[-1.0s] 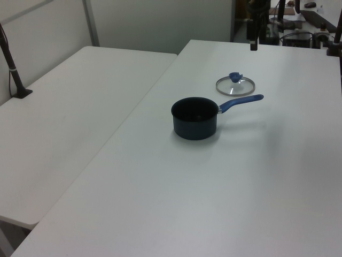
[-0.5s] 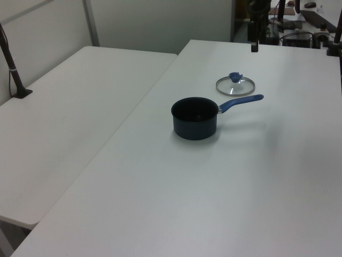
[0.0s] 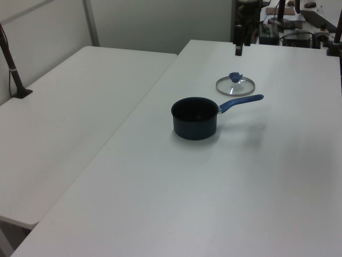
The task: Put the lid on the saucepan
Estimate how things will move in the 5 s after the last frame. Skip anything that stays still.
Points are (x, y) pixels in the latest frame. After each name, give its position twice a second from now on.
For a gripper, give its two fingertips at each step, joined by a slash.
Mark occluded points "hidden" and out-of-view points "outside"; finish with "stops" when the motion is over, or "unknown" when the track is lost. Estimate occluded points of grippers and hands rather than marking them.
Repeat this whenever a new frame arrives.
glass lid with blue knob: (236, 85) (236, 85) (236, 85) (236, 85) (236, 85) (236, 85) (236, 85) (236, 85) (237, 82) (243, 63) (237, 60)
gripper: (247, 47)/(239, 56) (232, 67)/(222, 76) (237, 60)/(227, 70) (255, 52)/(245, 61) (250, 63)/(238, 71) (244, 67)/(231, 74) (244, 74)/(230, 81) (242, 77)/(233, 81) (241, 75)/(232, 80) (248, 53)/(238, 57) (247, 48)/(238, 52)

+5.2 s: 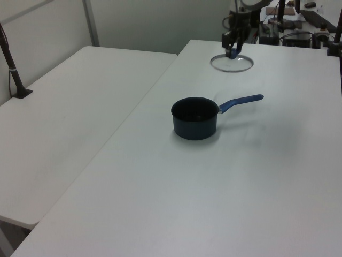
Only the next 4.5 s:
glass lid with blue knob: (232, 62) (218, 78) (205, 94) (199, 104) (198, 105) (195, 107) stops
gripper: (238, 53)/(229, 57) (218, 70)/(208, 75) (210, 83)/(200, 90) (205, 93)/(195, 100) (203, 94)/(193, 101) (201, 96)/(191, 103) (200, 97)/(190, 104) (199, 97)/(189, 104) (202, 85)/(185, 96) (239, 49)/(226, 58)

